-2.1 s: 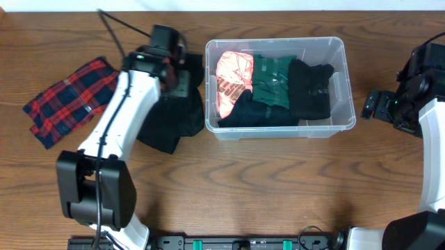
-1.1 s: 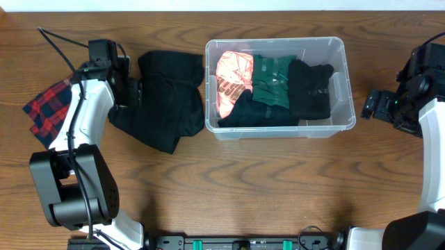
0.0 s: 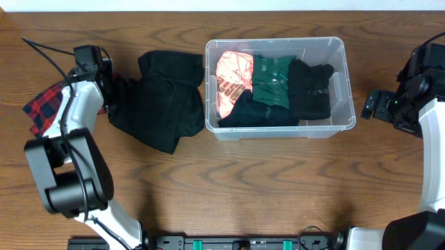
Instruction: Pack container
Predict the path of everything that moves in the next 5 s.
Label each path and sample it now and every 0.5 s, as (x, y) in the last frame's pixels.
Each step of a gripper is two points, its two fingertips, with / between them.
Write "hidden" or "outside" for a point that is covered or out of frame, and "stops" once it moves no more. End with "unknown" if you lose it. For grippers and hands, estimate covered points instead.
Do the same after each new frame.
black folded garment: (162, 99) (162, 100) (162, 101) (162, 101) (162, 101) (162, 101) (163, 101) (165, 103) (166, 103) (157, 93) (143, 77)
robot's left gripper: (112, 100)/(112, 100) (121, 120)/(122, 120) (129, 115)/(129, 115) (111, 95)/(136, 90) (110, 88)/(136, 84) (123, 92)/(147, 89) (135, 97)/(155, 94) (144, 101)/(158, 99) (152, 100)/(153, 100) (146, 98)/(147, 98) (128, 76)/(130, 76)

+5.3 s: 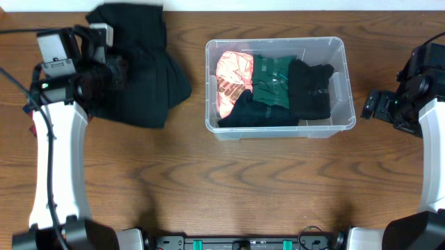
black folded garment: (136, 68) (215, 63) (274, 74) (279, 84) (279, 87) (280, 88) (275, 84) stops
robot's left gripper: (124, 59)/(126, 59) (194, 40)/(195, 41) (249, 67)/(250, 68) (256, 74)/(257, 76) (256, 77)/(256, 79) (260, 78)/(261, 87) (259, 58)/(264, 82) (261, 46)/(262, 46) (293, 42)/(293, 42) (285, 68)/(286, 68) (288, 57)/(288, 58)

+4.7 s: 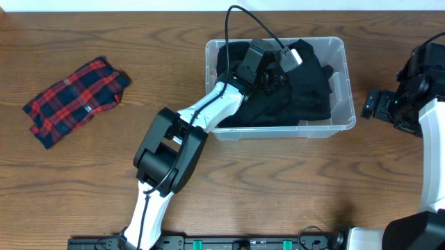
robot's left gripper: (285, 68)/(285, 68) (284, 47)/(285, 48) (248, 57)/(248, 57) (255, 50)/(255, 51) (296, 36)/(297, 37) (299, 61)/(300, 62) (298, 64)/(299, 65) (230, 30)/(231, 31) (65, 57)/(71, 56) (31, 103)/(32, 103) (52, 121)/(53, 120)

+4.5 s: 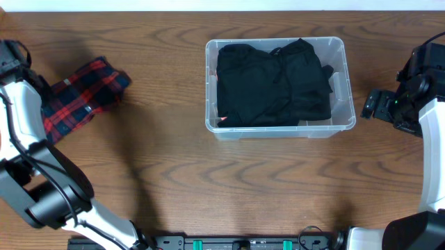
red and navy plaid garment: (75, 101) (78, 101) (81, 101) (90, 94) (90, 94) (90, 94) (90, 94) (91, 94) (91, 94) (90, 93) (93, 85)
robot's left gripper: (31, 103)/(32, 103) (52, 121)/(53, 120) (72, 130)/(73, 130) (108, 106)/(109, 105) (101, 73)/(102, 73) (51, 69)/(82, 64) (45, 89)/(76, 87) (60, 95)/(85, 93) (68, 97)/(86, 95) (75, 98)/(81, 96) (69, 91)/(71, 91)

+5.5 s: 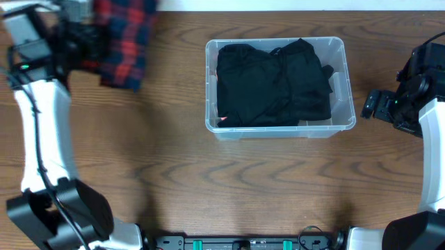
red and navy plaid garment: (118, 33) (175, 55) (231, 77) (272, 95) (269, 101) (271, 99) (273, 95) (273, 92) (273, 89) stops
robot's left gripper: (107, 25)/(110, 26) (233, 40)/(234, 43) (268, 73)/(268, 75) (259, 85)/(260, 88) (262, 98)/(262, 100) (256, 103)/(257, 106) (266, 86)/(266, 89) (267, 72)/(268, 82) (260, 40)/(273, 69) (267, 54)/(268, 56) (261, 76)/(262, 78)

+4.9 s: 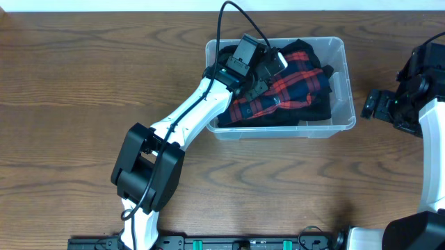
robot's left gripper: (260, 77)/(261, 78) (281, 61)/(282, 63) (296, 87)/(297, 90) (298, 87)/(299, 90) (239, 37)/(257, 57) (138, 32)/(172, 37) (114, 42)/(148, 41) stops
robot's right gripper: (366, 112)/(406, 126) (366, 112)/(406, 126) (366, 112)/(406, 126) (366, 112)/(406, 126) (366, 112)/(406, 126) (366, 112)/(406, 126) (366, 112)/(406, 126) (366, 112)/(406, 126) (366, 112)/(406, 126) (361, 109)/(407, 119) (370, 117)/(422, 124)

